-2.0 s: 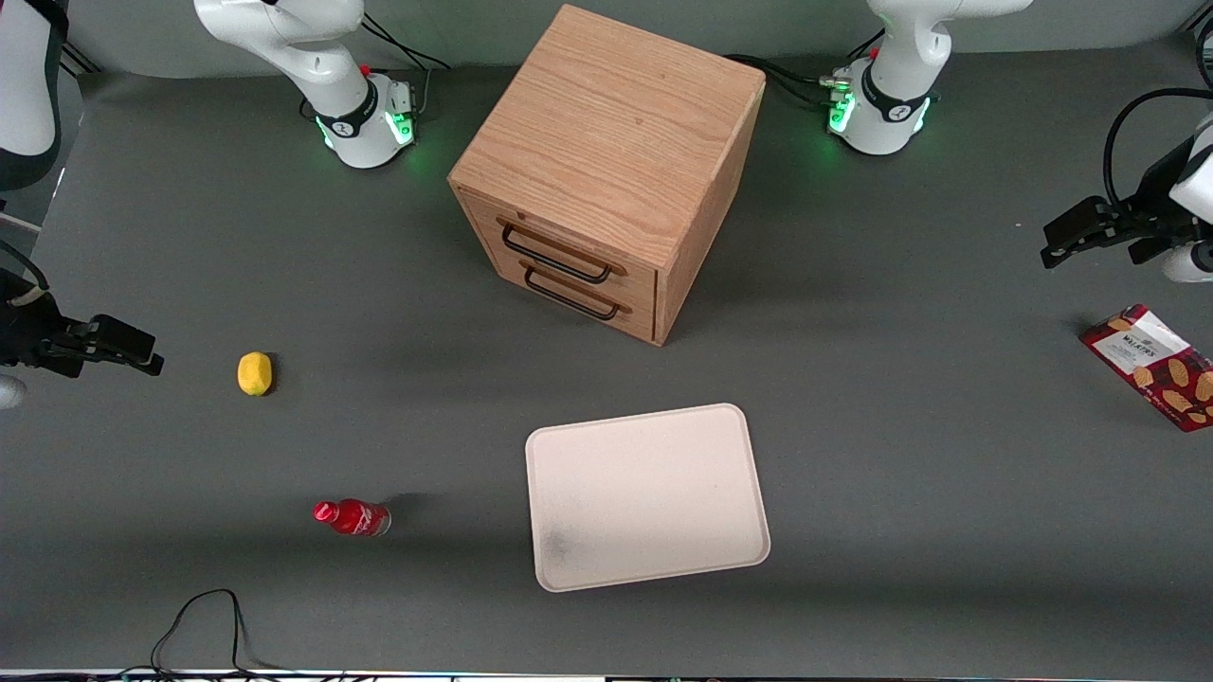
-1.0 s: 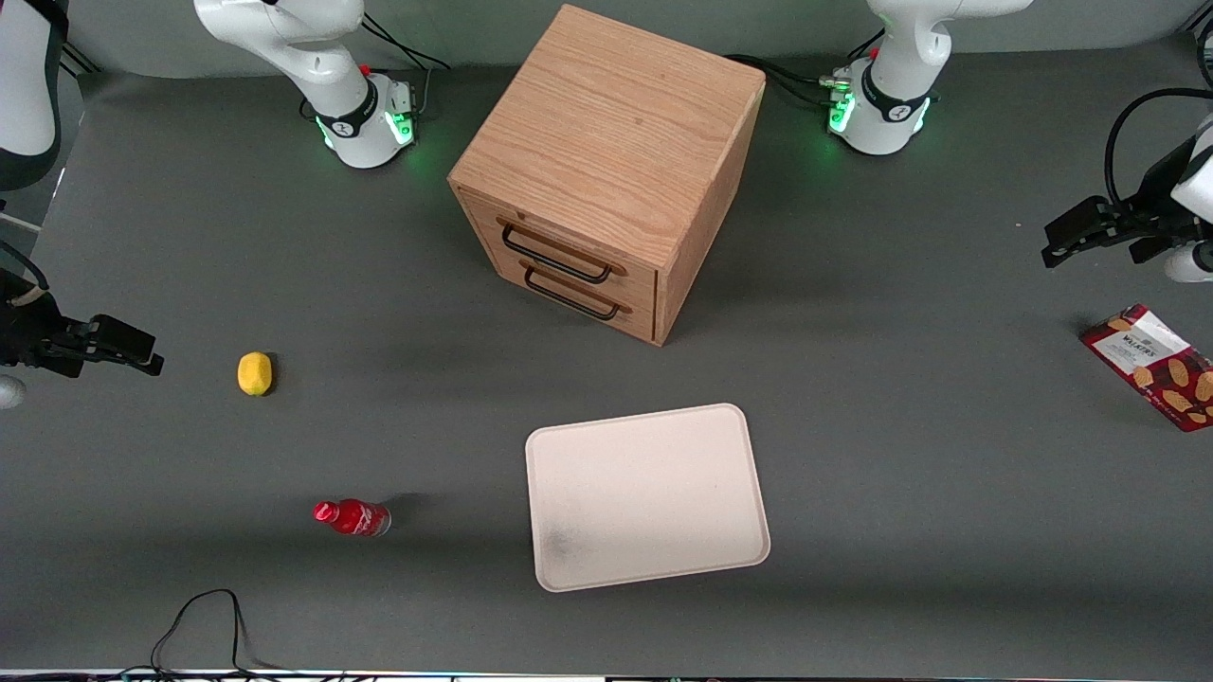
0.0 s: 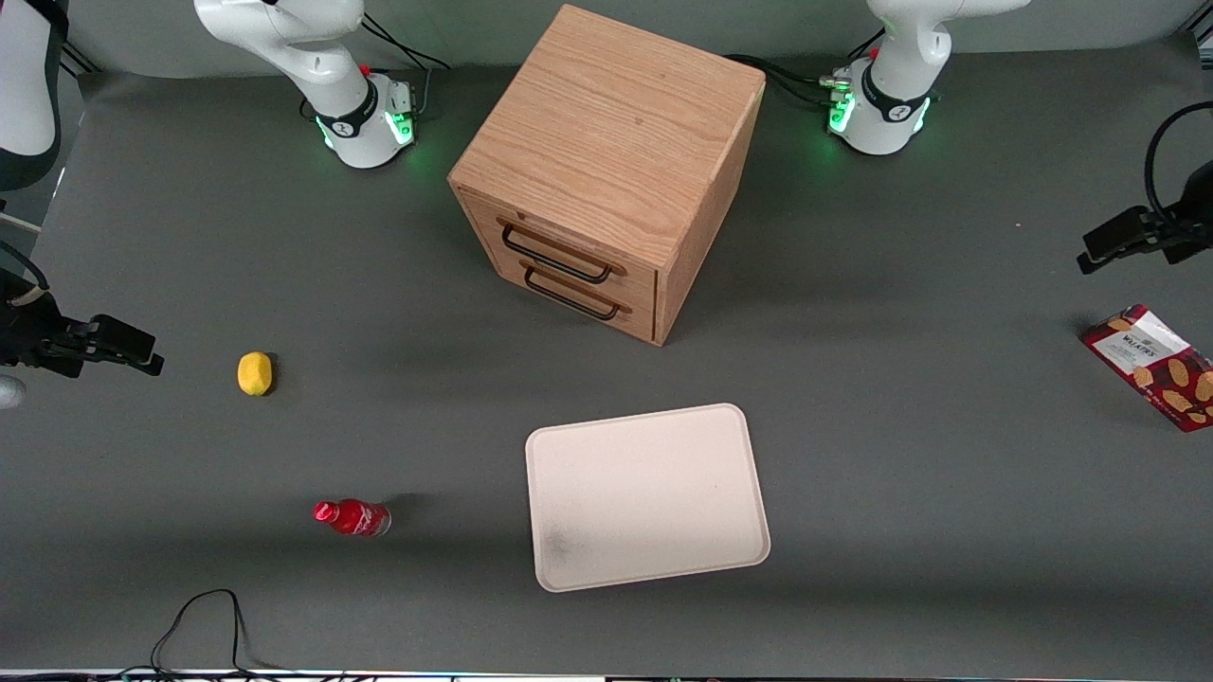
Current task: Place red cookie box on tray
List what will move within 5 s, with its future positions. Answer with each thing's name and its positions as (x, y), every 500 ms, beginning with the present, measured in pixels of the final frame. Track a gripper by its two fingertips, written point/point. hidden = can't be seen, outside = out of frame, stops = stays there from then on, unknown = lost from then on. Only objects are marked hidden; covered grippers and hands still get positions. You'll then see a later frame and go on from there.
red cookie box: (1154, 368) (1154, 368) (1154, 368) (1154, 368) (1154, 368) (1154, 368) (1154, 368) (1154, 368) (1154, 368) (1160, 365) (1185, 346)
gripper: (1084, 268)/(1164, 258) (1194, 291)/outside outside outside outside (1211, 347)/outside (1186, 361)/outside (1160, 372)/(1191, 341) (1158, 373)/(1184, 347) (1173, 364)/(1175, 363) (1211, 345)/(1211, 344)

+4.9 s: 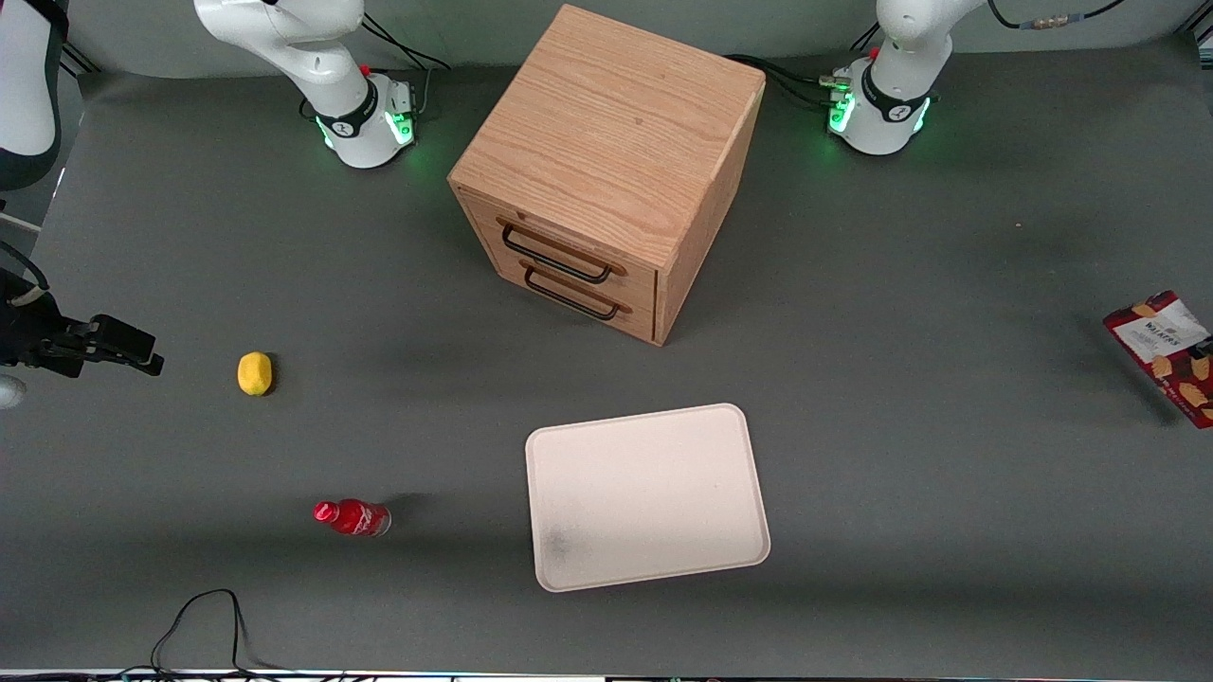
red cookie box: (1175, 358) (1211, 314) hidden hidden hidden (1071, 315) (899, 310) (794, 335) (760, 376) (743, 416) (737, 447)
gripper: (1195, 355)/(1196, 353) outside outside outside outside (1057, 308)/(1061, 308) (877, 299)/(879, 299) (785, 321)/(787, 320) (756, 369)/(758, 368) (740, 403)/(742, 402) (736, 438)/(738, 437)

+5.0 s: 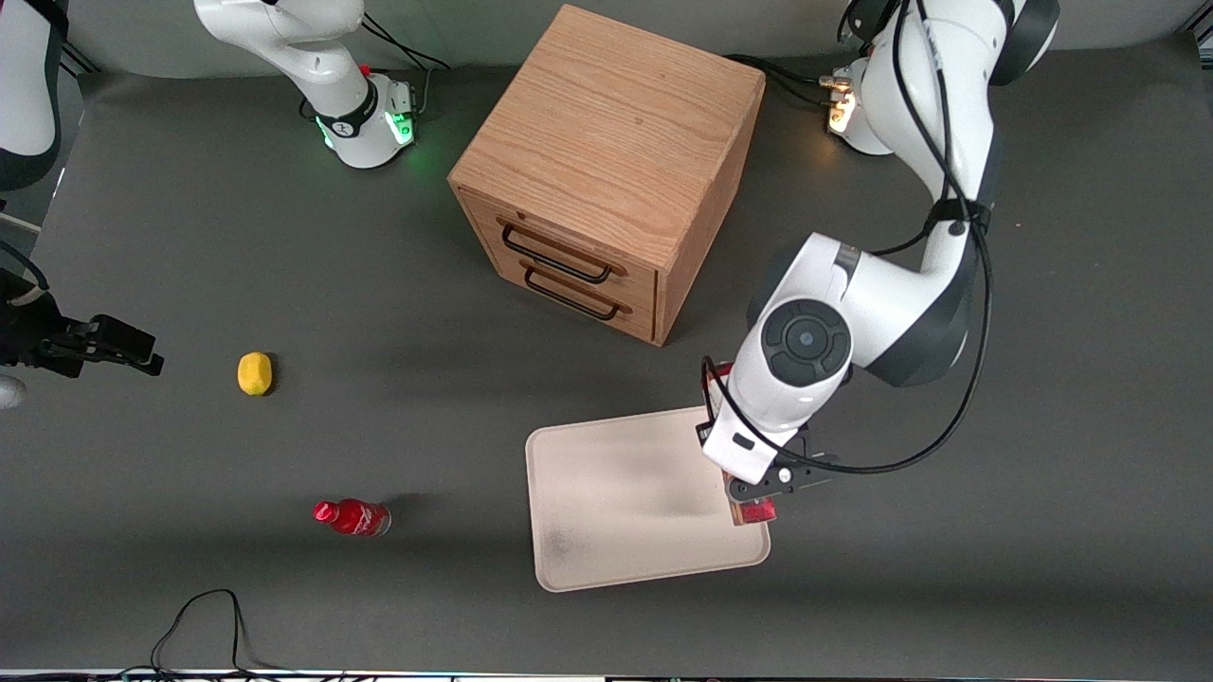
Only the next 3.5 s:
red cookie box: (737, 449) (734, 472) stops
gripper: (736, 440)/(738, 439) (727, 468)/(729, 467) (729, 476)/(731, 476) (718, 484)/(748, 477) (715, 467)/(772, 452) (793, 376)/(867, 355) (1033, 297)/(1122, 285) (1088, 284)/(1179, 277)

